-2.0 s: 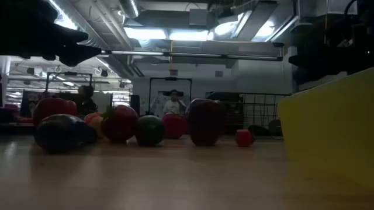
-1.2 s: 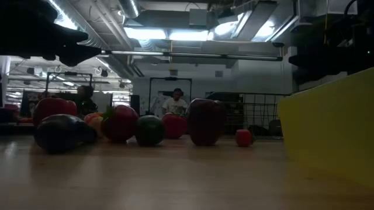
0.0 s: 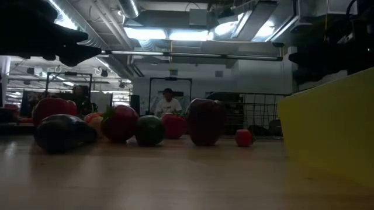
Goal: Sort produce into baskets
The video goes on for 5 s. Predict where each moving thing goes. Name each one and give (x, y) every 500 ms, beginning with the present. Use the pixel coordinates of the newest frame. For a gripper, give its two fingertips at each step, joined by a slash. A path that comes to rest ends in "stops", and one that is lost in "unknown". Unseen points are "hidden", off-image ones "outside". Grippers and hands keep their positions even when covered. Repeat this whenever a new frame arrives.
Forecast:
small red strawberry: (244, 138) (244, 138) (244, 138) (244, 138) (244, 138) (244, 138) (244, 138) (244, 138) (244, 138) (246, 128) (251, 103)
robot's left gripper: (101, 50)/(87, 37) (101, 50)/(87, 37) (101, 53)/(87, 33) (101, 53)/(88, 29) stops
robot's right gripper: (291, 58)/(291, 58) (293, 46)/(291, 51) (296, 37)/(289, 49) (294, 26)/(288, 39) (262, 35)/(258, 47) (244, 64)/(239, 76) (243, 105)/(239, 108) (246, 135)/(242, 135) (243, 139)/(239, 139) (241, 138)/(239, 138) (251, 99)/(248, 102)

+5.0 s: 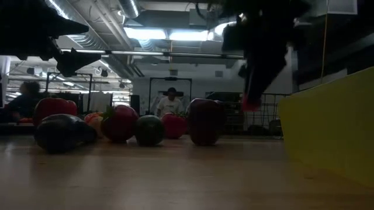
small red strawberry: (251, 103) (302, 67) (327, 118) hidden hidden hidden hidden hidden hidden hidden hidden
robot's right gripper: (251, 99)/(248, 102) (310, 65)/(298, 73) (340, 127)/(318, 128) (357, 141)/(317, 139) (363, 141)/(320, 140) (364, 141)/(320, 140) outside/(327, 142) outside/(355, 144) outside/(320, 85) (229, 67)/(227, 66) (201, 77)/(209, 84)

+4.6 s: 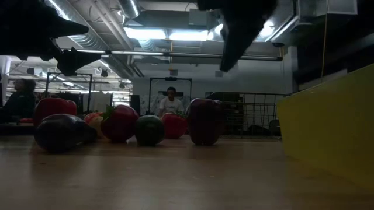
dark red apple: (206, 121) (206, 121) (206, 121) (207, 118) (208, 112) (224, 83) (298, 44) (338, 64) (338, 98) (339, 107) hidden
robot's right gripper: (222, 70)/(222, 71) (201, 79)/(208, 87) (200, 104)/(207, 107) (201, 110)/(207, 112) (203, 106)/(208, 108) (221, 58)/(223, 70) outside/(279, 23) (356, 11)/(325, 30) (353, 82)/(328, 82) (355, 84)/(327, 83) (369, 80)/(328, 78)

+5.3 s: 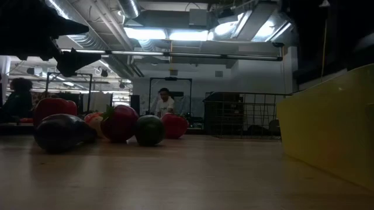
dark purple eggplant: (63, 134) (63, 134) (63, 134) (63, 134) (63, 134) (63, 134) (78, 120) (146, 52) (206, 38) (217, 71) (219, 83)
red pomegranate: (120, 124) (120, 124) (120, 124) (120, 124) (120, 124) (120, 124) (134, 125) stops
robot's left gripper: (101, 56)/(88, 30) (101, 55)/(89, 23) (114, 38)/outside (80, 70)/(101, 29) (44, 127)/(88, 107) (56, 137)/(85, 126) (74, 126)/(93, 116) (129, 54)/(147, 33) (209, 39)/(216, 25) (210, 74)/(217, 66) (215, 79)/(221, 74)
robot's right gripper: (340, 59)/(311, 61) (296, 24)/(281, 30) (293, 16)/(281, 23) (283, 59)/(272, 61) (289, 73)/(274, 73) (302, 89)/(286, 89) (302, 93)/(285, 94) (301, 93)/(285, 93) (297, 88)/(281, 90) stops

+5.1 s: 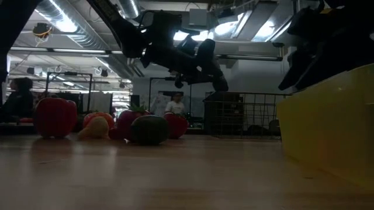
dark purple eggplant: (220, 83) (219, 98) (222, 123) (223, 129) stops
robot's left gripper: (215, 79)/(221, 74) (214, 81)/(220, 77) (211, 84)/(220, 79) (208, 80)/(219, 75) (183, 72)/(192, 67) (152, 95)/(158, 94) (148, 112)/(153, 111) (153, 130)/(159, 130) (155, 135)/(160, 136) (155, 135)/(158, 136) (156, 133)/(159, 133)

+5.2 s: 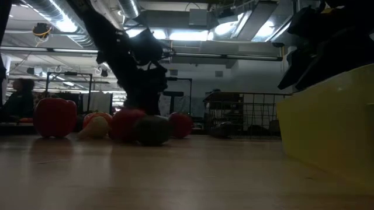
white garlic bulb: hidden (183, 82) (204, 70) (217, 79) (224, 107) (224, 122) stops
robot's left gripper: (159, 124)/(162, 124) (187, 86)/(191, 84) (209, 62)/(212, 57) (226, 84)/(230, 80) (223, 90)/(230, 86) (220, 92)/(232, 86) (219, 82)/(230, 75) (196, 66)/(206, 59) (180, 87)/(188, 83) (182, 105)/(190, 103) (181, 117)/(187, 118)

